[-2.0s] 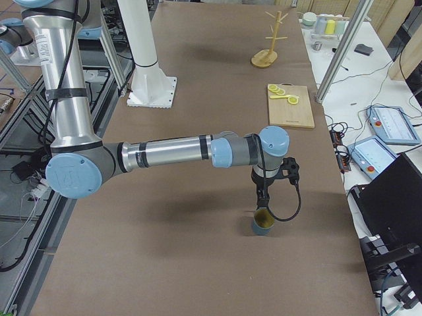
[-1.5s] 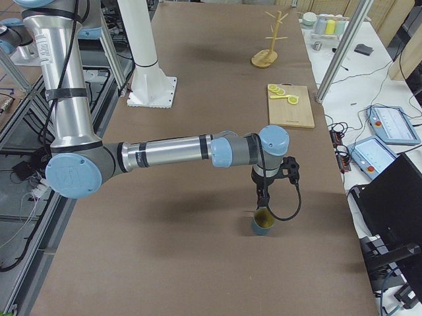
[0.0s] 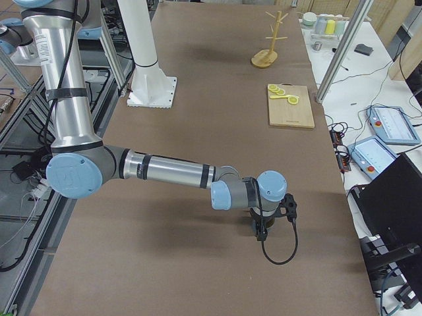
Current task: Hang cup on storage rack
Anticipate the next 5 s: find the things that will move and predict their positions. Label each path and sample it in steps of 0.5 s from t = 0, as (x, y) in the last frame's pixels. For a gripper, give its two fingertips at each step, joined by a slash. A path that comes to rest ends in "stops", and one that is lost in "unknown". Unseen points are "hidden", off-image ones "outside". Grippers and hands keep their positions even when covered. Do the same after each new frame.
blue cup with yellow interior: (262, 221) (262, 221) (262, 221) (263, 217) (264, 211) (266, 206) (255, 164) (239, 120) (227, 94) (225, 91) (223, 89)
right gripper: (261, 240)/(261, 227) (267, 244)/(267, 231) (268, 245)/(268, 232) (269, 238)/(269, 227) (271, 229)/(271, 220) (273, 221)/(272, 213) (264, 175)/(263, 170) (246, 126)/(244, 122) (234, 96)/(231, 93) (235, 94)/(230, 89) (235, 91)/(230, 85)

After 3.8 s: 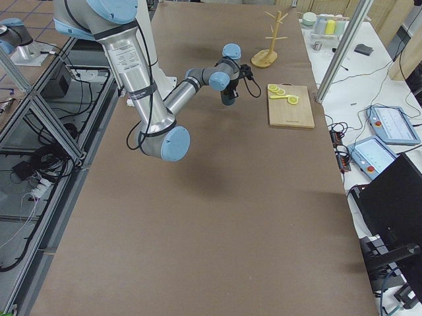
blue cup with yellow interior: (228, 95) (226, 92) (224, 90) stops
right gripper: (234, 97)/(231, 94) (235, 95)/(230, 90) (235, 92)/(230, 86) (239, 97)/(233, 90) (250, 119)/(245, 112) (261, 141)/(257, 134) (265, 157)/(261, 149) (268, 172)/(265, 162) (270, 181)/(267, 171) stops
left gripper: outside outside outside (236, 12)/(241, 9) (227, 31)/(234, 29) (218, 50)/(227, 50) (216, 62)/(226, 61) (215, 73)/(227, 71) (215, 80)/(226, 77) (214, 82)/(223, 78) (214, 84)/(220, 81)

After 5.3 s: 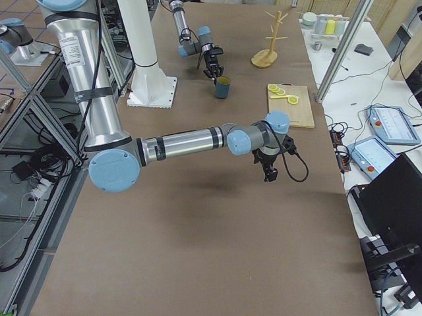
blue cup with yellow interior: (222, 88) (232, 74) (249, 57) (270, 39) (281, 30) (283, 28) (282, 28) stops
left gripper: (216, 84)/(218, 82) (224, 73)/(226, 71) (240, 59)/(242, 56) (261, 42)/(263, 39) (272, 33)/(274, 29) (275, 29)/(276, 26) (274, 27)/(275, 24) (272, 24)/(274, 22) (272, 24)/(274, 21) stops

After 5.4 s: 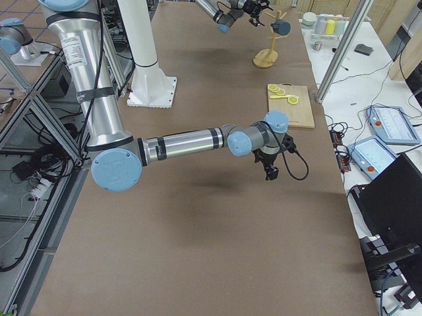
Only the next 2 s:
right gripper: (271, 180)/(268, 170) (271, 180)/(268, 170) (272, 186)/(270, 176) (275, 196)/(273, 185) (277, 207)/(275, 194)
left gripper: (264, 26)/(273, 11) (253, 19)/(259, 5) (249, 16)/(254, 3) (249, 14)/(254, 3) (249, 12)/(253, 3)

